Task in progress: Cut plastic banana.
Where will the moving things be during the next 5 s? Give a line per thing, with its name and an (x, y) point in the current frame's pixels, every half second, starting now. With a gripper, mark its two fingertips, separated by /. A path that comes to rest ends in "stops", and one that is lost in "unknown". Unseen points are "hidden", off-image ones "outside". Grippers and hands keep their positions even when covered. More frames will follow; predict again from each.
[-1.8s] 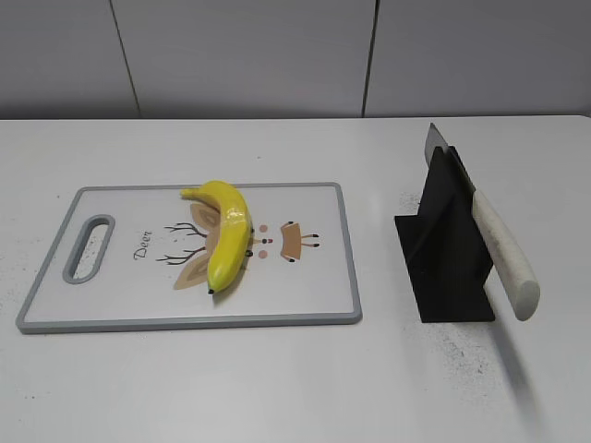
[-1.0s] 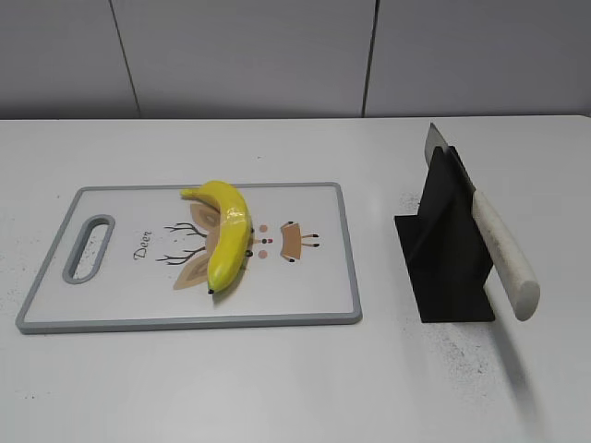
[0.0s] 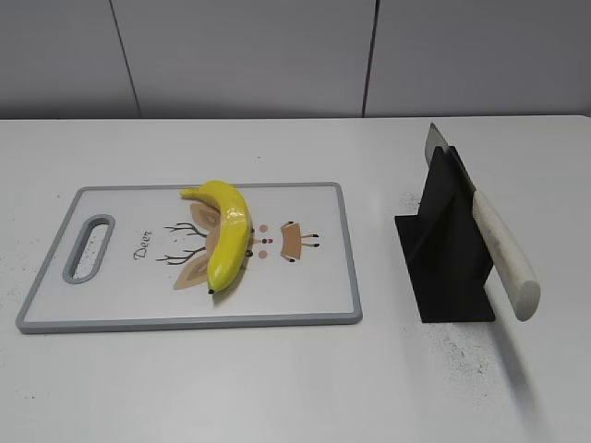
white-handled kitchen knife: (477, 210) (477, 210) (477, 210) (477, 210) (477, 210) (483, 207) (494, 153) (489, 109) (420, 110) (352, 118) (287, 150)
robot's left gripper: outside outside outside outside outside outside outside outside outside outside (90, 98)/(93, 156)
robot's right gripper: outside outside (545, 244)/outside (485, 275)/(544, 265) (477, 290)/(511, 286) (489, 280)/(508, 279) (516, 239)/(537, 239) (522, 150)/(543, 149) (512, 133)/(527, 124) (436, 145)/(439, 131) (374, 154)/(373, 141)

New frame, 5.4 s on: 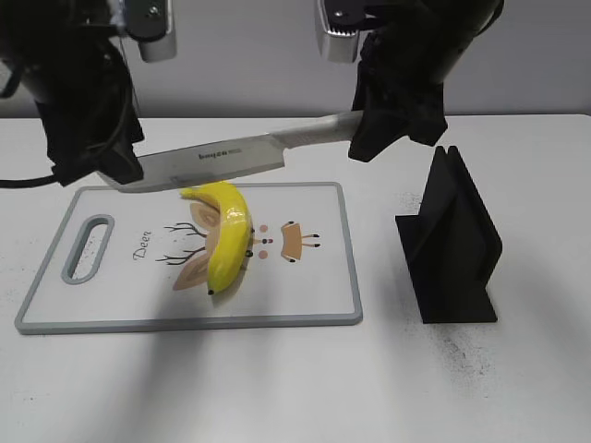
white-handled kitchen knife: (261, 154) (267, 173) (273, 191) (278, 181) (277, 148) (276, 121) (281, 113) (293, 110) (314, 100) (356, 62) (411, 22)
robot's left gripper: (138, 133)/(135, 179) (155, 155)/(155, 157) (197, 193)/(197, 193) (205, 213)/(205, 213) (189, 160)/(189, 161) (176, 134)/(176, 135) (177, 106)/(186, 157) (171, 19)/(190, 81) (67, 5)/(112, 48) outside outside
robot's right gripper: (350, 154)/(347, 143) (336, 151)/(335, 140) (356, 201)/(357, 191) (362, 237)/(363, 226) (365, 164)/(366, 151) (366, 145)/(367, 131) (367, 136)/(368, 124) (370, 131)/(372, 119) (367, 129)/(374, 120) (373, 105)/(385, 101) (433, 55)/(450, 52)

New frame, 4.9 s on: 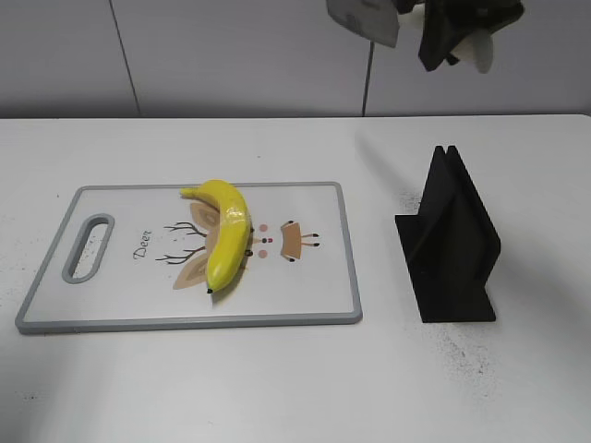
white-handled kitchen knife: (399, 20) (467, 45) (501, 117) (500, 148) (504, 161) (503, 162) (503, 164) (500, 171) (490, 185) (480, 200) (476, 207)
robot's right gripper: (421, 64)/(437, 61) (489, 87)/(509, 87) (515, 181)/(535, 182) (505, 199)/(525, 201) (513, 217)/(533, 218) (502, 239)/(521, 240) (506, 235)/(525, 236) (512, 232)/(532, 232) (504, 247)/(523, 247) (485, 266)/(504, 267) (439, 236)/(508, 234)

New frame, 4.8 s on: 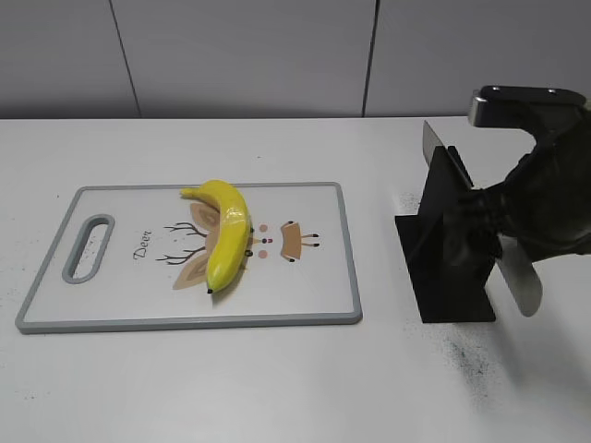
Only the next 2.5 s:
robot's right gripper: (452, 262)/(514, 262) (458, 123)/(527, 109) outside outside outside outside

